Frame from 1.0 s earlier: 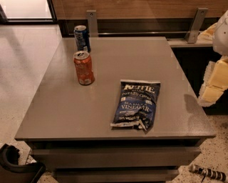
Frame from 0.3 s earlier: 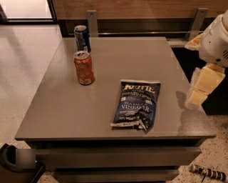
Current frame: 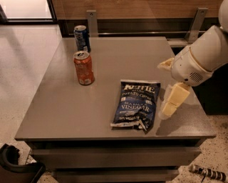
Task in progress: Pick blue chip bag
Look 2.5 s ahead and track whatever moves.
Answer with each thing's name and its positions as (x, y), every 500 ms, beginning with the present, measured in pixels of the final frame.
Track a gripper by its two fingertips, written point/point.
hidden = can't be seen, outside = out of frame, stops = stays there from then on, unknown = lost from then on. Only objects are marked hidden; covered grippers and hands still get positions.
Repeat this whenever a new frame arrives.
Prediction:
blue chip bag: (136, 105) (136, 105) (133, 105) (133, 104) (133, 103) (134, 87)
robot gripper: (162, 117)/(157, 66) (143, 120)/(141, 78) (130, 114)/(131, 87) (130, 112)/(132, 87) (130, 110)/(133, 87) (131, 91)/(134, 70)

